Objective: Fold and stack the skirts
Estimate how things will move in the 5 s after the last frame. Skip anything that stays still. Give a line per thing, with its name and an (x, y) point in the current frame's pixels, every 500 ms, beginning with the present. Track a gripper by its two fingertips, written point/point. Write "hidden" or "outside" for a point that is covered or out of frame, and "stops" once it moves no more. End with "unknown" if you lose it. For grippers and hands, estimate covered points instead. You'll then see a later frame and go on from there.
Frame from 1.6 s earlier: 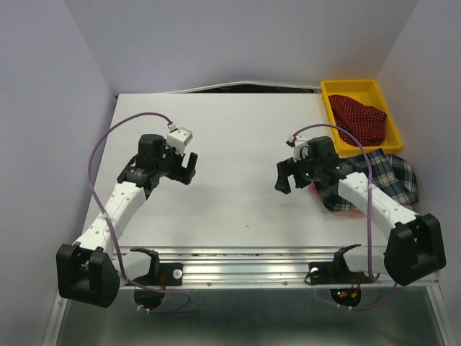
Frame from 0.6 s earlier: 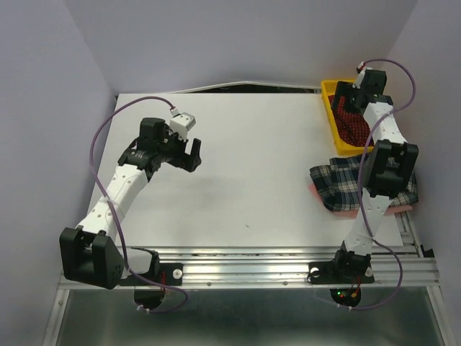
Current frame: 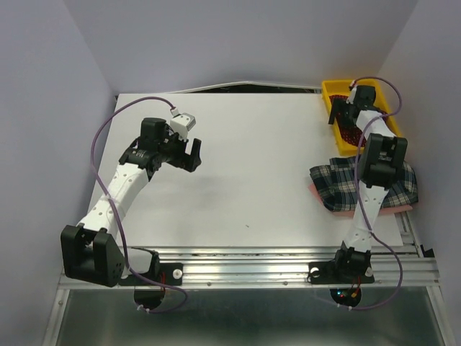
red polka-dot skirt: (357, 121) (357, 121) (357, 121) (355, 118) (344, 108) (299, 128) (260, 180) (265, 181) stops
robot's left gripper: (181, 152)/(200, 162) (183, 152)/(202, 162) (183, 152)/(202, 162) (179, 153)/(199, 163) (163, 143)/(183, 149) (140, 130)/(162, 135) (144, 141)/(165, 151) (173, 150)/(188, 161) (188, 144)/(201, 148) (188, 139)/(201, 142) (186, 138)/(200, 141)
robot's right gripper: (333, 122)/(352, 125) (340, 102)/(359, 106) (348, 112)/(368, 115) (353, 123)/(353, 123) (357, 73)/(357, 73) (282, 89)/(282, 89) (283, 186)/(283, 186) (297, 164)/(309, 150) (271, 208)/(271, 196) (276, 212)/(275, 202) (271, 194)/(271, 194)

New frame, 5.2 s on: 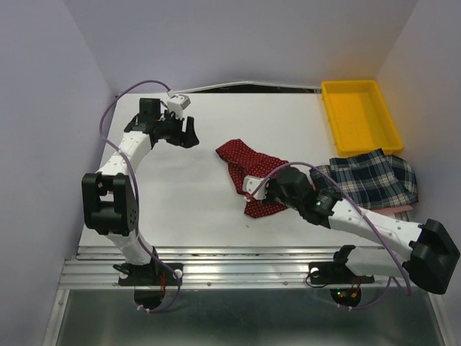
red polka-dot skirt: (264, 180) (264, 178) (264, 177) (264, 177) (263, 177) (248, 179) (239, 185) (236, 187) (236, 187) (237, 187) (240, 185)
robot's left gripper: (185, 136)/(199, 142) (196, 136)/(205, 151) (217, 137)/(220, 148) (217, 143)/(219, 155) (224, 146)/(224, 146) (187, 161)/(187, 161) (190, 175)/(190, 175) (192, 157)/(197, 158) (168, 148)/(176, 150) (165, 150)/(172, 159) (189, 164)/(190, 175)
robot's right gripper: (265, 178)/(265, 178) (284, 151)/(284, 151) (286, 149)/(286, 149) (285, 147)/(285, 147) (282, 151)/(282, 151) (292, 156)/(292, 156) (272, 179)/(272, 179) (268, 167)/(279, 161) (262, 171)/(269, 165) (263, 170)/(263, 170) (267, 161)/(267, 161)

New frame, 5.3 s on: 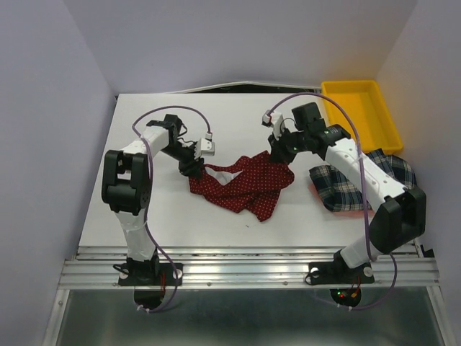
red polka-dot skirt: (244, 185) (244, 185) (252, 187) (250, 187) (250, 187) (249, 186) (246, 176) (244, 142) (229, 148) (231, 192) (229, 195)
robot's left gripper: (201, 170)/(201, 177) (188, 173)/(188, 173) (190, 183)/(188, 188) (184, 172)/(182, 190) (198, 155)/(199, 170) (210, 163)/(211, 167) (194, 147)/(194, 147) (185, 97)/(185, 97) (184, 107)/(184, 107) (193, 163)/(193, 163) (195, 166)/(195, 166)
robot's right gripper: (269, 159)/(269, 159) (276, 167)/(276, 167) (286, 175)/(286, 175) (285, 174)/(285, 174) (286, 176)/(286, 176) (287, 175)/(287, 175) (290, 159)/(290, 159) (286, 108)/(286, 108) (278, 113)/(278, 113) (280, 187)/(281, 185) (278, 198)/(283, 187)

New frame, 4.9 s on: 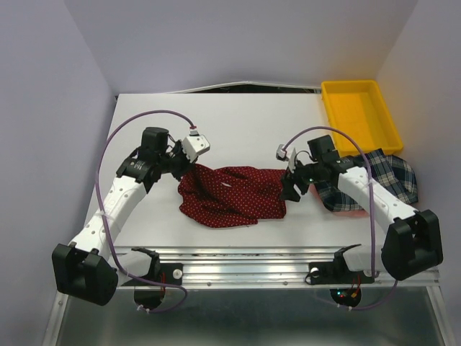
robot's right gripper: (279, 197)/(284, 185) (271, 190)/(275, 183) (267, 185)/(269, 182) (267, 188)/(272, 182) (267, 185)/(272, 181) (267, 186)/(272, 182) (270, 187)/(274, 184) (268, 188)/(273, 183) (268, 188)/(272, 184) (266, 190)/(271, 185) (267, 187)/(267, 187)

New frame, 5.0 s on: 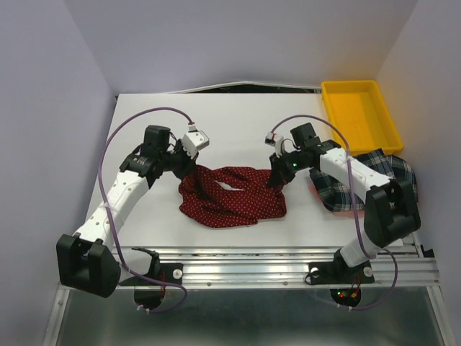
red polka-dot skirt: (229, 195) (229, 191) (229, 188) (229, 185) (229, 173) (232, 164) (232, 176) (231, 191) (231, 191) (230, 189) (224, 183)
robot's left gripper: (196, 167)/(196, 167) (172, 104)/(172, 104) (165, 131)/(165, 131) (166, 125)/(166, 125) (166, 101)/(166, 101) (161, 134)/(161, 134) (168, 128)/(168, 128) (161, 114)/(173, 116) (178, 164)/(183, 166) (187, 180)/(189, 181) (202, 139)/(206, 141)
robot's right gripper: (267, 184)/(267, 184) (281, 104)/(281, 104) (297, 117)/(297, 117) (295, 114)/(295, 114) (292, 90)/(292, 90) (309, 115)/(309, 115) (289, 118)/(289, 118) (276, 106)/(288, 101) (268, 154)/(272, 150) (279, 185)/(282, 180) (264, 213)/(267, 207)

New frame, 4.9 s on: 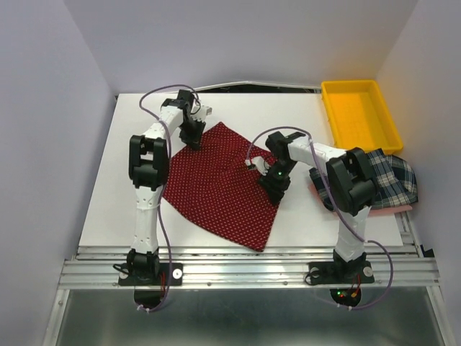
red polka-dot skirt: (225, 185) (223, 180) (222, 184) (224, 200) stops
robot's left gripper: (196, 149)/(199, 150) (201, 126)/(208, 130) (191, 168)/(197, 171) (194, 167)/(200, 169) (203, 168)/(208, 171) (208, 173)/(213, 177) (210, 139)/(214, 145) (197, 119)/(200, 123) (196, 125)/(198, 130) (192, 129)/(196, 135) (187, 133)/(191, 136)
robot's right gripper: (273, 205)/(276, 199) (259, 180)/(262, 174) (268, 185)/(271, 180) (260, 233)/(260, 226) (260, 209)/(262, 204) (264, 228)/(265, 223) (259, 169)/(263, 163) (272, 154)/(277, 149) (276, 158)/(280, 153) (274, 161)/(280, 155) (278, 159)/(284, 157)

